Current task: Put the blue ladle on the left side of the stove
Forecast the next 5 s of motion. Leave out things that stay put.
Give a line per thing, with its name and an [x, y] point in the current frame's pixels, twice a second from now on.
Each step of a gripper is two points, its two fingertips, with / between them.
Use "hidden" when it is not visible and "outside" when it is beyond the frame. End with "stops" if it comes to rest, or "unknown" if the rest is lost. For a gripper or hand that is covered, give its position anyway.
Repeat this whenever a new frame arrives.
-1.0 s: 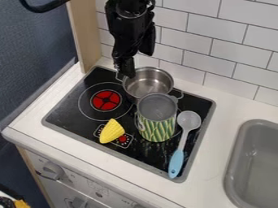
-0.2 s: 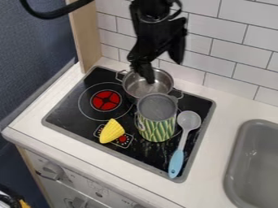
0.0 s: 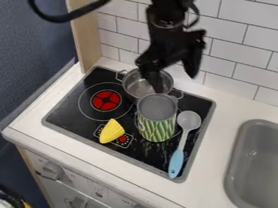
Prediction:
ladle with blue handle: [183, 142] [183, 142] [183, 142] [183, 142] [181, 141] [186, 137] [197, 132] [174, 91] [127, 58] [96, 71] [85, 92]
black robot gripper: [159, 92]/[192, 78] [165, 129]/[206, 123] [158, 157]/[199, 160] [156, 160]/[192, 168] [157, 164]/[184, 172] [168, 161]/[187, 166] [183, 159]/[201, 162] [161, 118]/[179, 120] [117, 85]/[135, 86] [85, 96]/[101, 94] [75, 117]/[91, 116]

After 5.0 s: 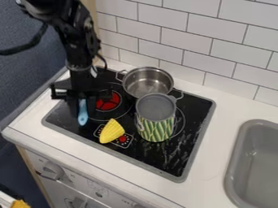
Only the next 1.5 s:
ladle with blue handle: [85, 92] [88, 96] [90, 98] [91, 98]
black robot gripper: [75, 117]/[91, 116] [78, 118]/[94, 117] [72, 117]/[97, 117] [72, 112]/[104, 110]

